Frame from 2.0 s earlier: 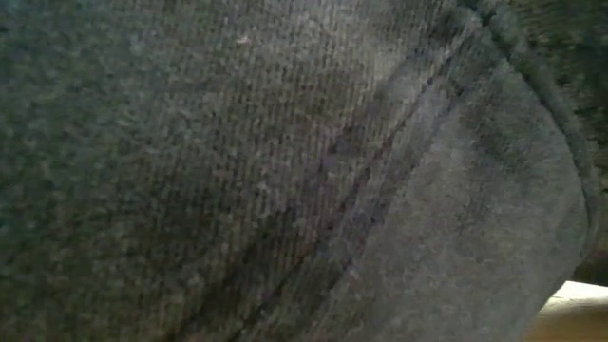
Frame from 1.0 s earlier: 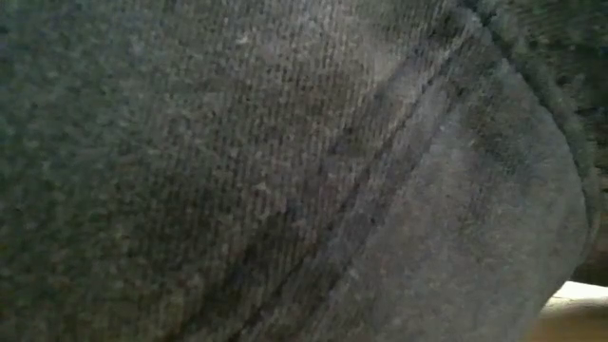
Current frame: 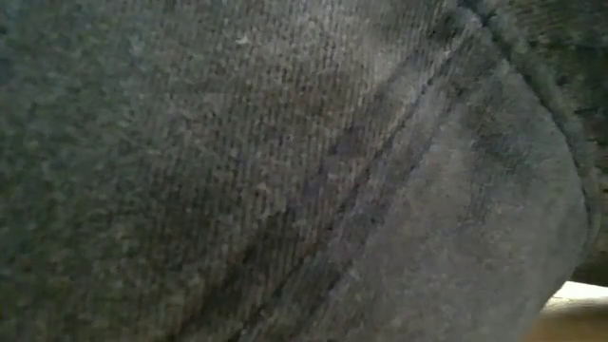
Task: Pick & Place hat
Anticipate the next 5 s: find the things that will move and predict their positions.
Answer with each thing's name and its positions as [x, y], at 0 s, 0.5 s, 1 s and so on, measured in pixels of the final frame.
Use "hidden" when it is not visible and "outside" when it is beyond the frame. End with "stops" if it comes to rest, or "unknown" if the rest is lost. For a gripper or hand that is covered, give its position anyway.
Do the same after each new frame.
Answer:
black baseball cap: [306, 166] [306, 166] [306, 166] [302, 167] [298, 136] [299, 87] hidden [328, 8] [335, 24] [348, 34] [363, 41]

